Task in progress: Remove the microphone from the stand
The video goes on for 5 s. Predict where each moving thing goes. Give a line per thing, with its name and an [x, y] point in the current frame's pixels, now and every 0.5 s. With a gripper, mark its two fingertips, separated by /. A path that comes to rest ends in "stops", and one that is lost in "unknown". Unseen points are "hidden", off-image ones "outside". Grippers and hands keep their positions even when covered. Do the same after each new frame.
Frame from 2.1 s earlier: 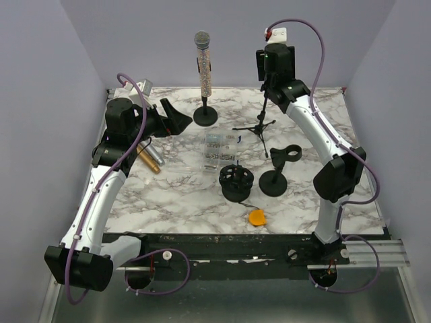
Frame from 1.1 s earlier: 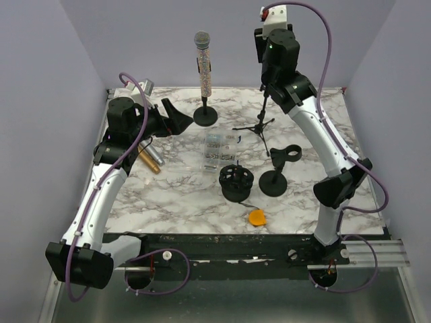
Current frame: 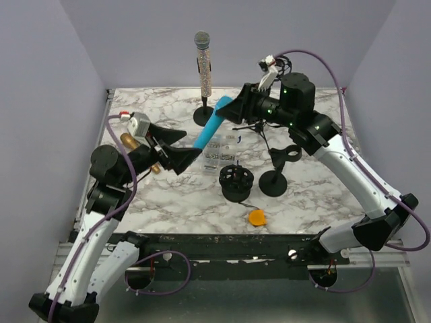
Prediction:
blue microphone: [210, 126] [201, 157] [197, 172] [167, 169] [136, 166] [130, 169] [134, 168] [141, 164] stops
robot's left gripper: [188, 132]/[202, 147] [189, 163]/[202, 172] [203, 175]/[207, 179] [183, 161]/[189, 161] [133, 164]/[137, 159] [129, 167]/[132, 161] [136, 169]/[138, 163] [136, 168]/[140, 159] [130, 156]/[137, 142] [166, 117]/[180, 109] [185, 111]/[199, 110]
robot's right gripper: [217, 112]/[225, 111] [206, 145]/[211, 145] [208, 151]/[212, 150] [218, 137]/[233, 136] [235, 130]/[251, 130] [237, 137]/[253, 137] [238, 138]/[254, 138] [242, 140]/[259, 140] [263, 122]/[288, 124] [258, 108]/[282, 114] [272, 104]/[283, 111]

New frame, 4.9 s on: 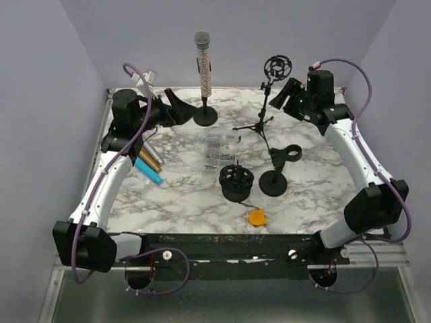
robot's left gripper: [185, 110]/[199, 109] [185, 112]/[200, 111] [181, 110]/[195, 108] [181, 109]/[194, 108] stops
robot's right gripper: [271, 103]/[284, 110] [263, 115]/[271, 123] [260, 112]/[264, 120] [259, 113]/[262, 120] [261, 114]/[262, 117] [268, 114]/[270, 116] [267, 112]/[270, 114] [265, 115]/[273, 121] [267, 113]/[271, 120] [265, 110]/[267, 118] [266, 111]/[267, 114]

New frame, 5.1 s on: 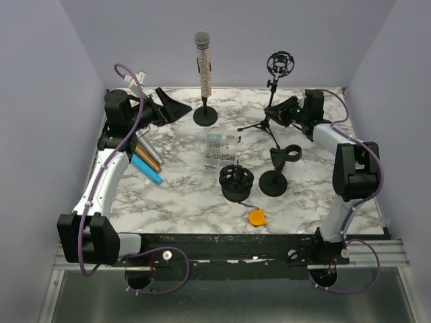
black tripod stand with shock mount: [271, 100] [271, 100] [272, 100] [272, 100] [272, 100] [272, 100] [272, 100] [271, 103] [269, 110] stops
robot's right gripper: [266, 111]/[268, 114] [267, 112]/[270, 114] [267, 108]/[276, 115] [280, 96]/[291, 110] [275, 85]/[283, 97] [273, 106]/[279, 116] [276, 79]/[284, 91] [275, 84]/[283, 96] [272, 104]/[281, 116] [263, 92]/[280, 101] [213, 90]/[235, 91]

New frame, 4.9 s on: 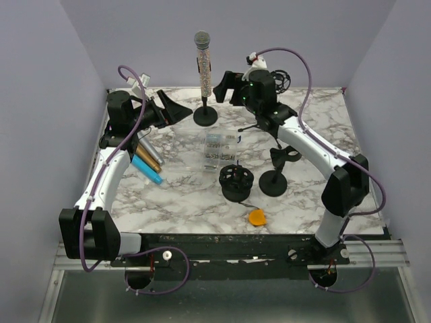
black round-base stand with clip: [205, 96] [205, 96] [205, 96] [204, 97] [204, 98] [202, 99] [200, 101] stops
robot's left gripper: [180, 114]/[192, 110] [176, 113]/[187, 109] [170, 112]/[181, 106] [170, 112]/[182, 107] [174, 102]/[184, 101] [174, 77]/[185, 83] [178, 68]/[189, 75] [157, 80]/[174, 76] [151, 103]/[167, 94] [159, 93]/[176, 89] [177, 86]/[191, 94]
robot's right gripper: [214, 90]/[236, 91] [198, 95]/[217, 94] [198, 86]/[214, 87] [200, 88]/[209, 87] [206, 87]/[213, 83] [205, 92]/[209, 87] [207, 95]/[213, 87] [203, 95]/[223, 87] [205, 84]/[225, 80] [210, 85]/[217, 84] [205, 86]/[212, 82]

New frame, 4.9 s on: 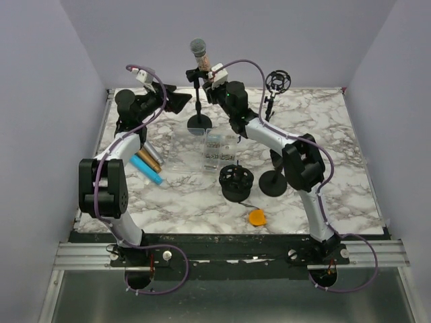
glittery microphone with grey head: [205, 67] [205, 68] [205, 67] [205, 66] [210, 63] [231, 58] [227, 57] [199, 87] [175, 125] [166, 138] [137, 161]
robot's left gripper: [176, 86]/[190, 94] [183, 74]/[193, 83] [187, 74]/[196, 82] [192, 73]/[197, 78] [195, 75]/[197, 78] [190, 75]/[198, 83] [177, 81]/[192, 85] [170, 120]/[184, 121] [166, 139]/[180, 138] [171, 144]/[176, 144] [137, 156]/[142, 151]
robot's right gripper: [205, 86]/[212, 82] [203, 88]/[209, 83] [203, 88]/[209, 83] [203, 88]/[209, 83] [206, 85]/[212, 81] [223, 84]/[231, 81] [221, 88]/[228, 84] [189, 126]/[191, 122] [175, 164]/[177, 161] [170, 172]/[173, 169] [179, 153]/[194, 144]

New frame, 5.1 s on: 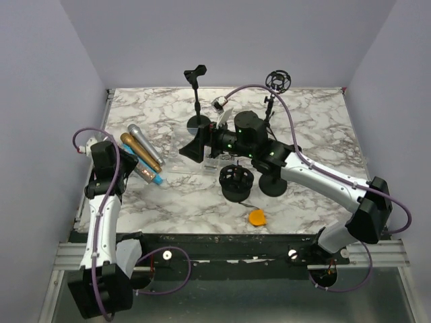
robot's left gripper: [133, 161]/[137, 155] [129, 176]/[132, 170] [128, 180]/[136, 163] [122, 172]/[133, 152] [138, 107]/[158, 97] [150, 108]/[171, 106] stops
robot's right gripper: [180, 151]/[196, 142] [191, 152]/[209, 142] [201, 141]/[220, 131] [200, 111]/[217, 112] [193, 89]/[207, 97] [190, 71]/[202, 80] [192, 74]/[199, 79] [193, 77]/[201, 83] [194, 82]/[203, 89] [194, 83]/[204, 90] [195, 90]/[206, 98]

